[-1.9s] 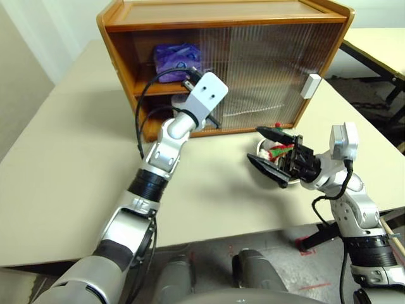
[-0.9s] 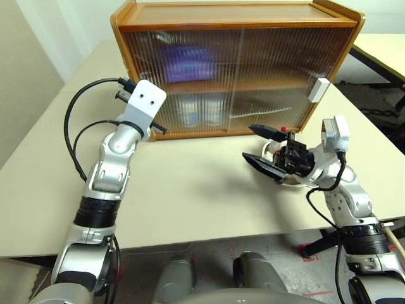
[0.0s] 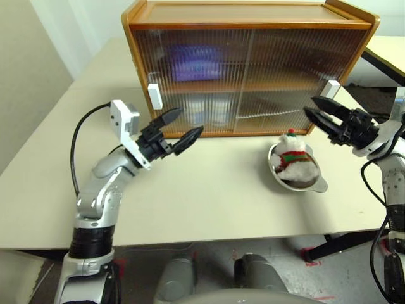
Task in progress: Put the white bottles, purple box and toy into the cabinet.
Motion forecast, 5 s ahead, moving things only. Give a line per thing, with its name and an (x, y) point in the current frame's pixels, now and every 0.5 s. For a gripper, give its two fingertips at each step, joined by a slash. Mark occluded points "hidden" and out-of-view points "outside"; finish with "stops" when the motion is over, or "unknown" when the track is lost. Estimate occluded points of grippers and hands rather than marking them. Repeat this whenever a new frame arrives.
ribbed glass sliding door: (196, 83) (192, 83) (192, 83) (189, 83) (190, 82) (186, 82) (190, 81) (193, 80) (197, 80) stops
ribbed glass sliding door: (297, 82) (293, 80) (294, 80) (285, 80) (262, 80) (229, 80) (223, 80) (218, 79) stops
white plush toy: (294, 160) (292, 159) (292, 159) (289, 158) (289, 158) (286, 157) (290, 159) (294, 160) (298, 161) (298, 161) (301, 140)
steel bowl: (295, 167) (292, 166) (292, 166) (290, 165) (290, 165) (287, 163) (291, 165) (295, 166) (299, 167) stops
left gripper: (183, 109)/(204, 127) (180, 131)/(193, 159) (173, 126)/(188, 153) (173, 124)/(188, 150) (173, 124)/(189, 149) (174, 125)/(190, 150) (174, 128)/(189, 154) (174, 131)/(188, 157) stops
right gripper: (311, 98)/(303, 108) (347, 82)/(342, 85) (344, 84)/(340, 87) (329, 87)/(325, 90) (302, 88)/(298, 92) (274, 91)/(271, 94) (282, 110)/(279, 113) (290, 129)/(288, 132) (296, 149)/(295, 152) (301, 149)/(300, 153) (308, 128)/(306, 131)

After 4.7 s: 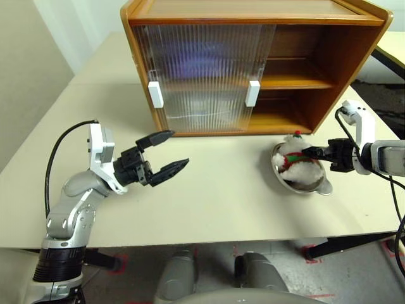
ribbed glass sliding door: (197, 79) (197, 79) (197, 79) (197, 79) (197, 80) (196, 80) (197, 79) (203, 79) stops
white plush toy: (298, 161) (303, 125) (308, 89) (304, 78) (299, 67) (296, 58) (296, 58) (294, 60) (291, 61) (290, 61) (288, 61)
right gripper: (302, 149)/(301, 152) (311, 114)/(310, 117) (319, 79)/(318, 81) (315, 68)/(313, 71) (310, 57)/(309, 60) (307, 49)/(306, 52) (309, 49)/(305, 53) (327, 46)/(322, 52) (336, 75)/(334, 83) (333, 128)/(335, 138) (329, 181)/(335, 192)

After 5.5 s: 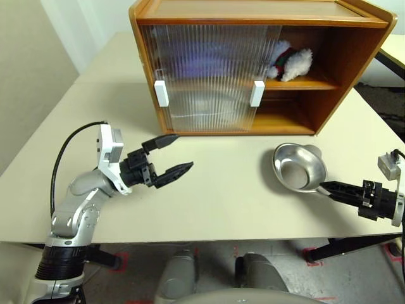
ribbed glass sliding door: (204, 79) (206, 79) (203, 78) (196, 78) (193, 79) (192, 79) (191, 79) stops
ribbed glass sliding door: (221, 79) (223, 79) (221, 78) (215, 77) (212, 77) (211, 77) (210, 77) stops
white plush toy: (288, 61) (290, 61) (288, 60) (282, 59) (280, 58) (279, 58) (277, 58) (275, 58) stops
steel bowl: (300, 168) (292, 167) (292, 162) (286, 142) (281, 122) (279, 110) (275, 104) (269, 101) stops
right gripper: (320, 184)/(326, 193) (315, 181)/(318, 184) (314, 175)/(317, 179) (306, 155)/(309, 159) (295, 134)/(297, 137) (288, 120)/(289, 124) (282, 113)/(281, 117) (273, 110)/(273, 114) (266, 112)/(265, 117) (256, 121)/(254, 125) (245, 120)/(243, 122)

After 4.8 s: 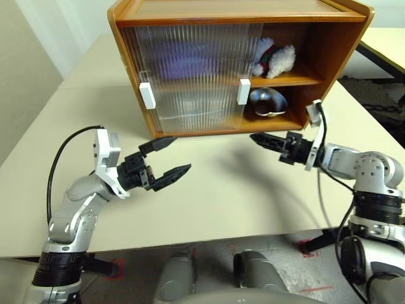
ribbed glass sliding door: (189, 79) (189, 80) (187, 80) (186, 80) (180, 81) (180, 81) (180, 81) (179, 81) (178, 82) (181, 82) (185, 82)
ribbed glass sliding door: (207, 78) (208, 79) (207, 79) (221, 78) (232, 77) (249, 76) (265, 75) (274, 75) (277, 75) (280, 77) (286, 79)
white plush toy: (273, 58) (275, 59) (273, 59) (271, 59) (263, 58) (263, 57) (263, 57) (262, 57) (261, 58) (263, 60) (268, 61)
steel bowl: (268, 102) (268, 103) (266, 103) (265, 103) (258, 101) (257, 101) (257, 101) (256, 101) (255, 101) (257, 103) (262, 104)
left gripper: (177, 137)/(192, 165) (177, 132)/(192, 160) (180, 131)/(195, 158) (184, 128)/(197, 155) (187, 126)/(200, 153) (187, 127)/(201, 153) (188, 127)/(201, 154) (184, 128)/(198, 155) (178, 130)/(194, 155) (138, 137)/(159, 151) (98, 142)/(124, 146)
right gripper: (252, 134)/(250, 137) (235, 98)/(233, 101) (232, 90)/(230, 92) (247, 91)/(245, 93) (260, 89)/(258, 92) (275, 87)/(272, 90) (290, 85)/(287, 89) (297, 90)/(293, 92) (299, 97)/(294, 97) (323, 116)/(315, 115) (354, 127)/(339, 126)

